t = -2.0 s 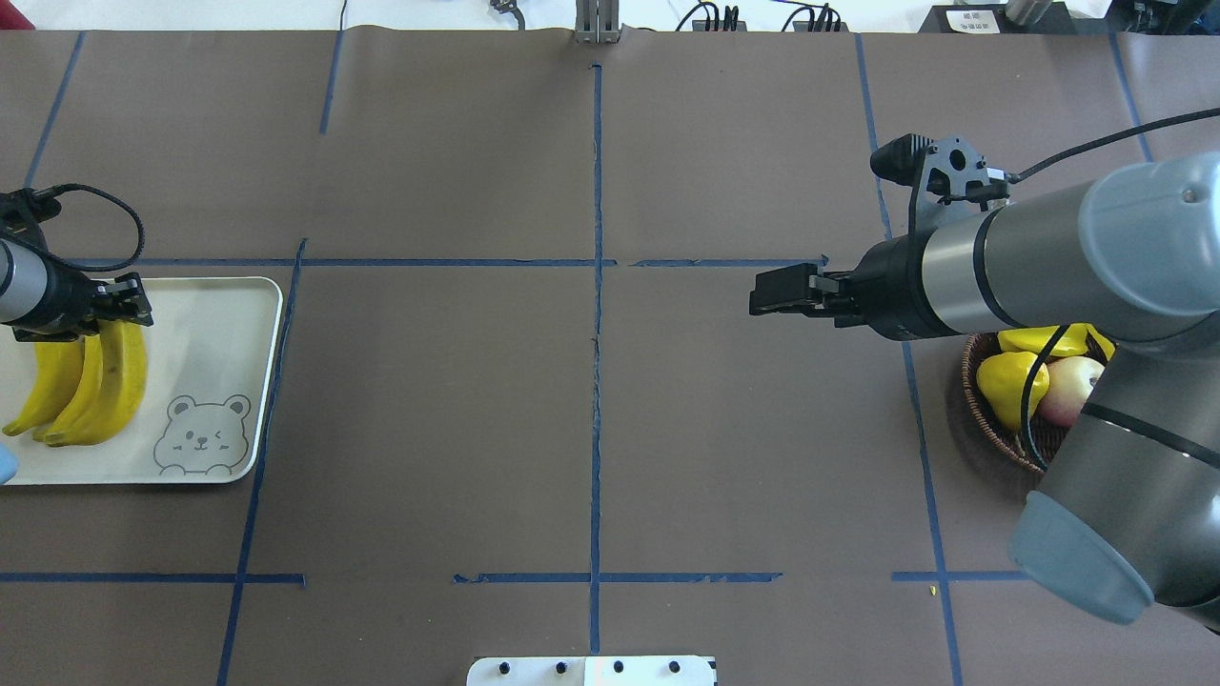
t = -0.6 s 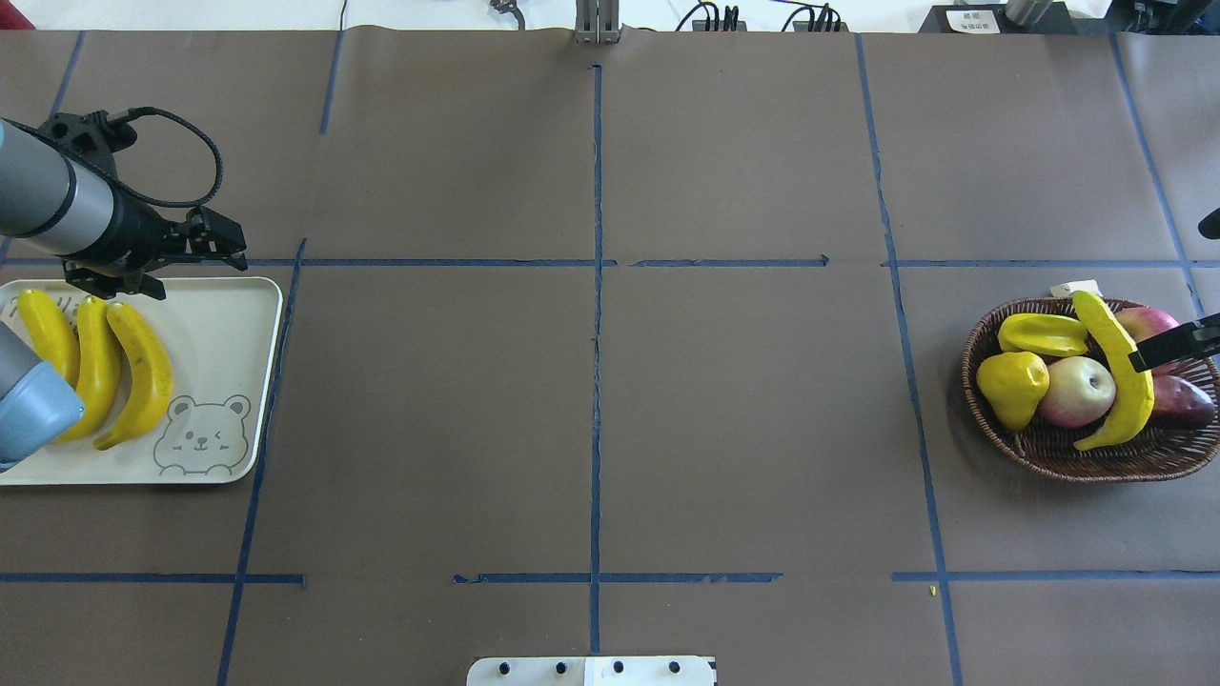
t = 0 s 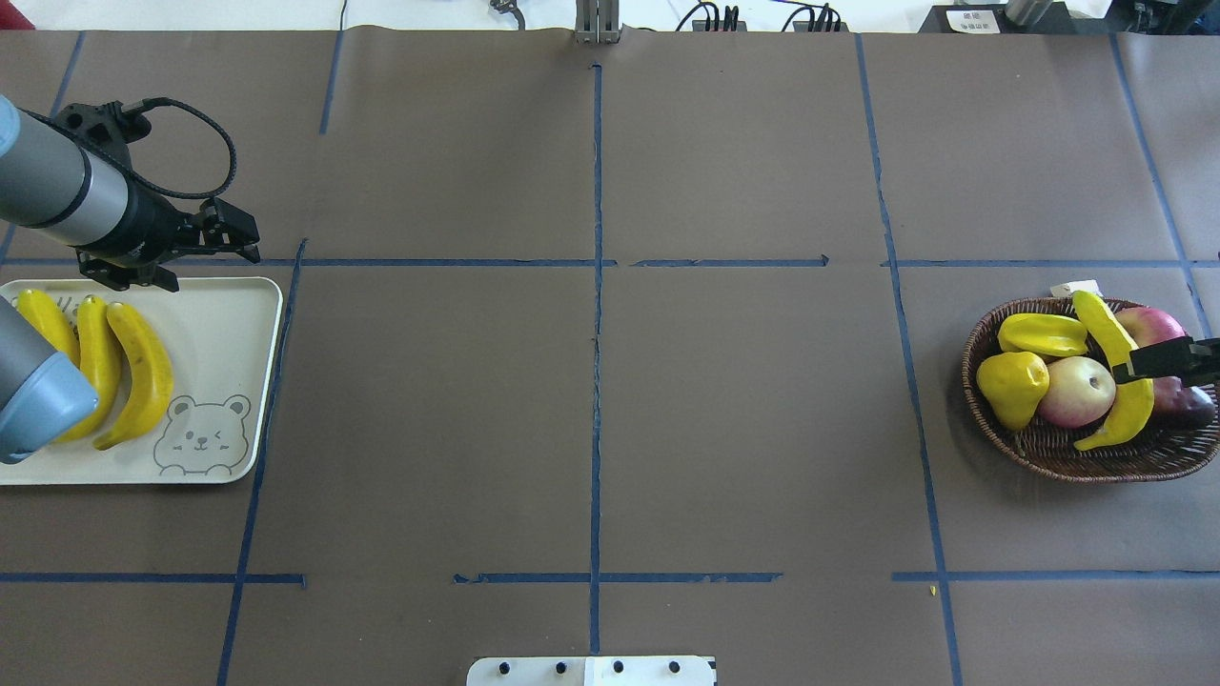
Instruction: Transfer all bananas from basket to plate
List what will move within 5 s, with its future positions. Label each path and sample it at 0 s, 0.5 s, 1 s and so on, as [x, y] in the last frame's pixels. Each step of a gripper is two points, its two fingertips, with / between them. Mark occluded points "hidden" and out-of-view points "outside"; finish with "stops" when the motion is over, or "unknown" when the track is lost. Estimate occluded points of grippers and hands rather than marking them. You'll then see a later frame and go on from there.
bright yellow banana: [1121, 370] [1118, 369] [1115, 368] [1118, 363] [1136, 329] [1085, 288] [858, 294] [637, 302] [594, 320] [593, 328] [593, 334]
robot's left gripper: [178, 282]/[253, 256] [178, 280]/[253, 255] [178, 281]/[253, 255] [179, 280]/[254, 254] [181, 279]/[256, 253] [216, 270]/[289, 243] [369, 273]/[435, 238] [486, 264]/[548, 218] [544, 263]/[608, 215] [554, 281]/[617, 236] [563, 292]/[620, 253]
robot's right gripper: [1117, 375]/[1178, 378] [1117, 380]/[1174, 387] [1112, 380]/[1162, 387] [1120, 381]/[1141, 384] [1166, 347]/[1186, 351] [1101, 291]/[1118, 293] [830, 285]/[852, 287] [640, 320]/[668, 320] [591, 341]/[622, 341] stops

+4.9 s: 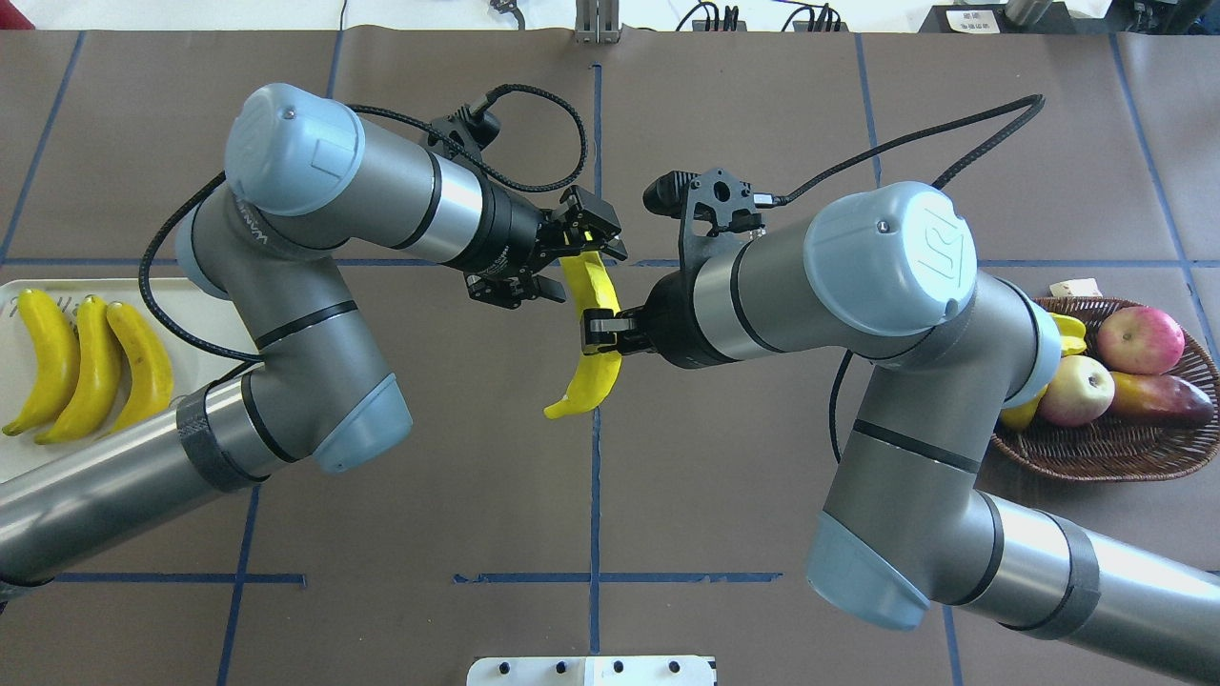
bright yellow banana: [593, 332] [595, 344] [567, 335] [406, 298] [224, 331] [220, 374] [225, 386] stops
robot's left gripper: [559, 292]/[621, 249] [578, 289]/[601, 273] [556, 281]/[578, 266] [382, 241]/[404, 229] [224, 282]/[248, 276] [218, 336]/[243, 330] [176, 358]/[241, 344] [54, 283]/[134, 279] outside outside outside
robot's right gripper: [589, 343]/[620, 343] [591, 344]/[622, 344] [583, 343]/[660, 343] [637, 350]/[722, 350] [668, 336]/[752, 338] [680, 337]/[763, 339] [694, 324]/[777, 329] [801, 269]/[885, 272] [1081, 207]/[1158, 190] outside outside

